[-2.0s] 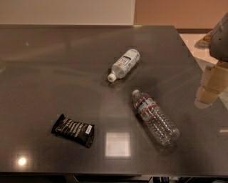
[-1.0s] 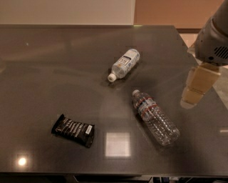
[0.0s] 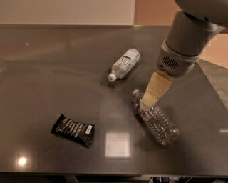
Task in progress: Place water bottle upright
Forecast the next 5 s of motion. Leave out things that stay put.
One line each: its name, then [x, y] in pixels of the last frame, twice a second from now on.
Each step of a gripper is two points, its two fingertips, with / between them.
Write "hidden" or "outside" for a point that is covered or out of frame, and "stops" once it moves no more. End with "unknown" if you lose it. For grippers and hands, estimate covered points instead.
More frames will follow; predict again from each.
clear water bottle with red-striped label: [155, 118] [155, 118] [155, 118] [155, 118] [157, 117] [159, 110] [156, 96] [156, 85] [153, 76] [153, 71] [150, 69]
robot gripper: [144, 108]/[180, 62] [135, 109]/[180, 76] [130, 111]/[178, 89] [132, 112]/[174, 95] [138, 112]/[167, 99] [141, 106]/[159, 96] [136, 93]/[152, 81] [138, 84]/[149, 72] [138, 77]/[147, 64] [139, 72]/[149, 57] [139, 71]/[150, 54]

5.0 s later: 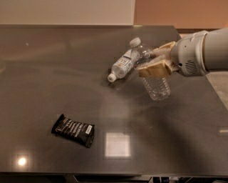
clear water bottle with red-striped label: [150, 69] [146, 67] [147, 72] [150, 77] [155, 79] [157, 79] [158, 79] [158, 80] [159, 81] [161, 81] [162, 81]
robot gripper: [139, 71]/[150, 54] [136, 72]/[149, 53] [138, 77]/[152, 57] [142, 82]/[156, 63] [146, 84]/[162, 66] [148, 81]/[165, 66] [149, 80]/[166, 67] [149, 80]/[167, 68] [151, 81]/[168, 70] [152, 81]/[170, 70] [149, 91]/[177, 66]

